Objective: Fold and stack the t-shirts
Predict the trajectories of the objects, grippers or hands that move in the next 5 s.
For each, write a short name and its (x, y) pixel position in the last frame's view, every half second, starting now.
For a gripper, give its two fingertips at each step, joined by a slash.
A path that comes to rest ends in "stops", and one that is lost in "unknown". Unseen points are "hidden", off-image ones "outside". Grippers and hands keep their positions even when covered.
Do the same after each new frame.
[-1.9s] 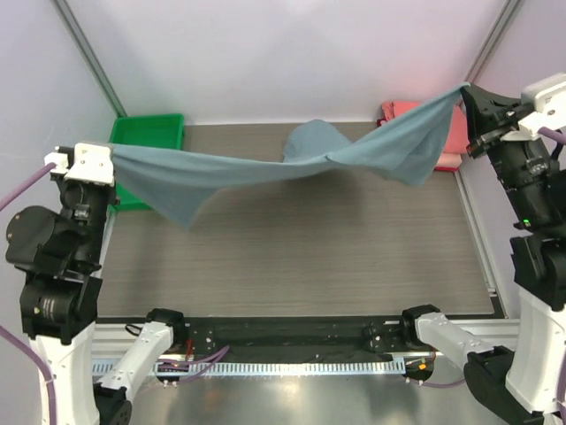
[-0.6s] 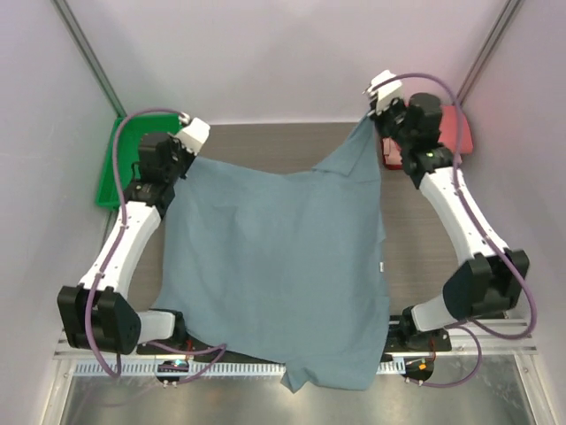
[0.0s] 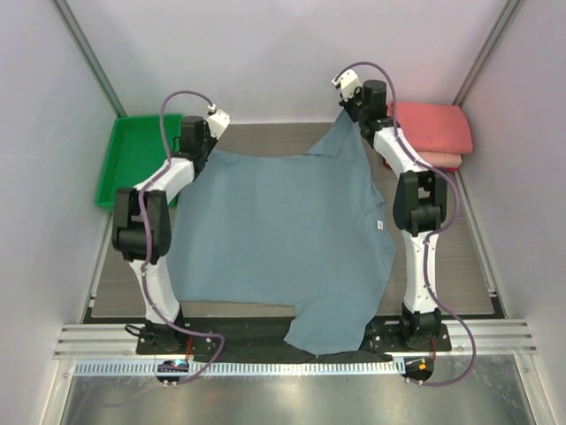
blue-grey t-shirt: (287, 232) (287, 220) (287, 213) (287, 217) (287, 218) (287, 224) (287, 231) stops
robot's left gripper: (200, 144)/(200, 144) (197, 126)/(197, 126) (198, 136)/(198, 136) (191, 138)/(191, 138) (186, 136)/(186, 136) (185, 145)/(185, 145) (184, 161)/(184, 161) (183, 184)/(183, 184) (175, 150)/(184, 156) (193, 175)/(199, 178) (193, 175)/(199, 179)
robot's right gripper: (352, 103)/(352, 103) (354, 91)/(355, 91) (359, 116)/(359, 116) (369, 122)/(369, 122) (379, 131)/(379, 131) (386, 142)/(386, 142) (381, 167)/(381, 167) (373, 186)/(374, 185) (370, 182)/(377, 175) (371, 174)/(378, 171) (370, 176)/(376, 173)

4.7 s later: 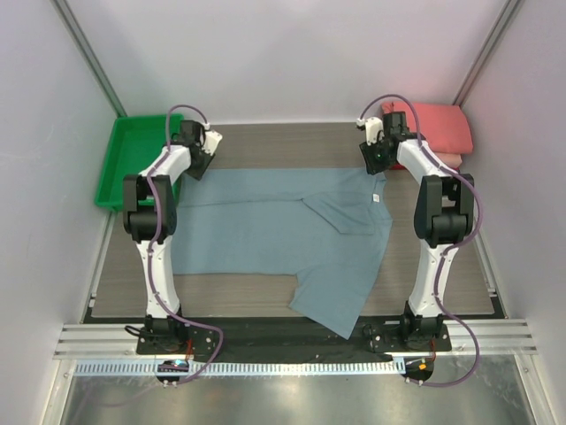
robot's left gripper: (193, 175)/(199, 178) (190, 171)/(199, 177) (189, 168)/(199, 173) (187, 141)/(203, 151) (191, 159)/(207, 166) (189, 165)/(205, 172) (188, 165)/(203, 173) (184, 164)/(200, 172) (182, 164)/(197, 172) (185, 165)/(196, 170) (187, 167)/(197, 170)
robot's right gripper: (369, 173)/(375, 169) (372, 170)/(378, 167) (373, 164)/(380, 161) (375, 145)/(384, 140) (372, 159)/(379, 155) (373, 164)/(380, 160) (376, 169)/(383, 165) (377, 170)/(377, 170) stops

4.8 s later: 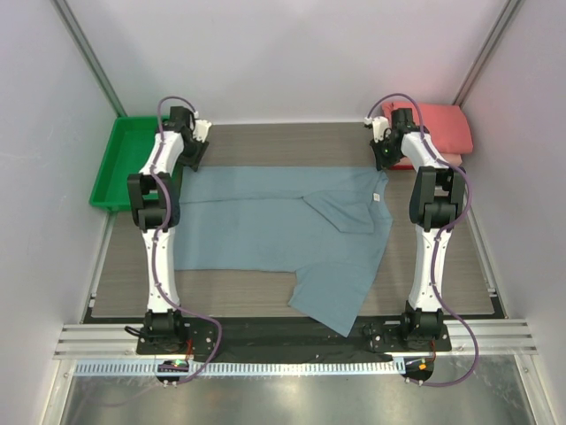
blue-grey t-shirt: (287, 231) (288, 221) (288, 211) (294, 175) (302, 206) (297, 258) (290, 262) (297, 221) (299, 212) stops
robot's left gripper: (187, 167)/(196, 171) (193, 169)/(195, 169) (191, 169)/(191, 169) (149, 129)/(149, 129) (93, 166)/(93, 166) (161, 190)/(161, 191) (189, 198)/(189, 198) (194, 174)/(195, 175) (181, 125)/(198, 131) (170, 147)/(193, 157) (185, 178)/(205, 187)
robot's right gripper: (380, 169)/(380, 169) (381, 169)/(381, 169) (381, 158)/(382, 157) (432, 93)/(433, 93) (530, 152)/(533, 151) (426, 171)/(427, 170) (383, 187)/(384, 187) (376, 141)/(377, 140) (376, 136)/(385, 131) (385, 185)/(391, 177) (383, 294)/(381, 286)

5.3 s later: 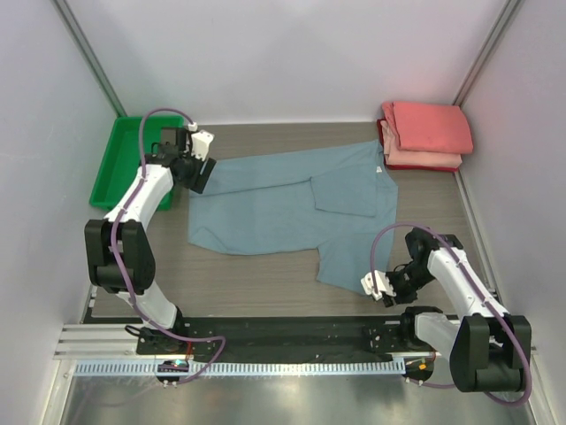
blue-grey t-shirt: (299, 211) (299, 211) (299, 211) (299, 211) (299, 211) (299, 209) (300, 204) (298, 197) (295, 190) (294, 185) (294, 181)
robot's left gripper: (183, 178)/(203, 187) (182, 178)/(202, 187) (182, 180)/(201, 190) (190, 217)/(205, 228) (201, 227)/(210, 233) (208, 233)/(208, 233) (198, 216)/(198, 216) (199, 224)/(199, 224) (192, 208)/(192, 208) (193, 193)/(193, 193) (192, 182)/(193, 183)
robot's right gripper: (385, 306)/(381, 298) (381, 300)/(376, 291) (379, 299)/(375, 292) (378, 297)/(378, 297) (379, 297)/(379, 296) (378, 295)/(378, 294) (376, 246)/(376, 246) (379, 209)/(379, 208) (376, 180)/(376, 180) (370, 147)/(370, 146) (360, 120)/(361, 119)

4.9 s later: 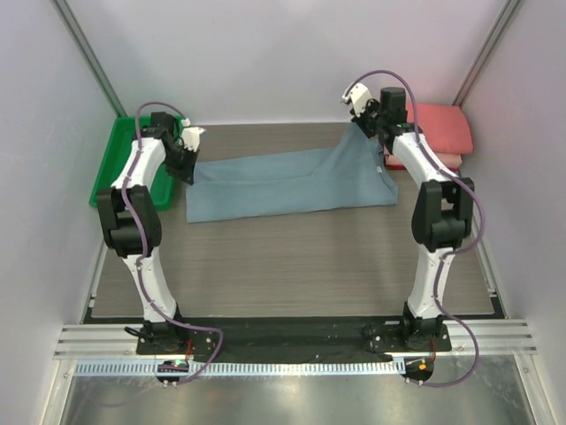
blue-grey t-shirt: (294, 181) (294, 181) (294, 182) (294, 182) (291, 186) (291, 187) (292, 190) (294, 198) (296, 207) stops
robot's left gripper: (192, 183)/(193, 183) (186, 182)/(193, 184) (200, 206)/(205, 208) (200, 213)/(204, 215) (196, 226)/(201, 228) (196, 227)/(200, 228) (196, 227)/(200, 228) (193, 227)/(198, 229) (188, 237)/(193, 239) (223, 152)/(230, 156) (281, 177)/(285, 176)
robot's right gripper: (360, 122)/(361, 121) (369, 147)/(376, 141) (379, 187)/(385, 181) (388, 206)/(394, 202) (393, 232)/(399, 227) (394, 196)/(402, 191) (385, 199)/(394, 195) (393, 206)/(394, 205) (401, 239)/(404, 237) (406, 181)/(415, 175) (358, 184)/(364, 178)

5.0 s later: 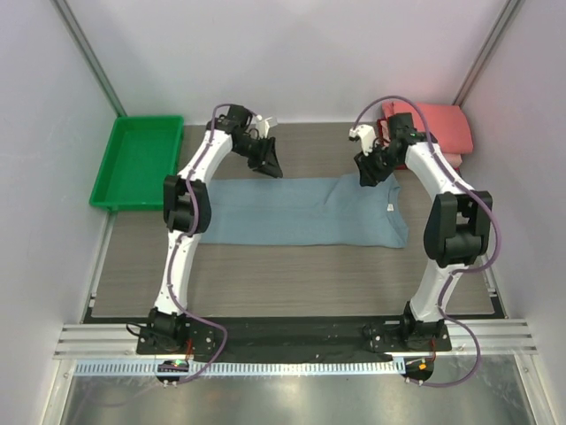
robot's left gripper: (279, 177)/(283, 176) (271, 179)/(275, 178) (254, 163)/(259, 162) (255, 164)/(259, 163) (255, 164)/(259, 163) (257, 163)/(261, 162) (267, 170)/(271, 169) (268, 174)/(272, 173) stops
robot's right gripper: (361, 184)/(366, 178) (332, 172)/(337, 166) (335, 178)/(341, 171) (336, 183)/(341, 178) (340, 180)/(341, 180) (347, 177)/(347, 177) (354, 198)/(359, 194) (342, 194)/(346, 190) (341, 198)/(346, 194) (342, 192)/(343, 191) (330, 184)/(331, 183)

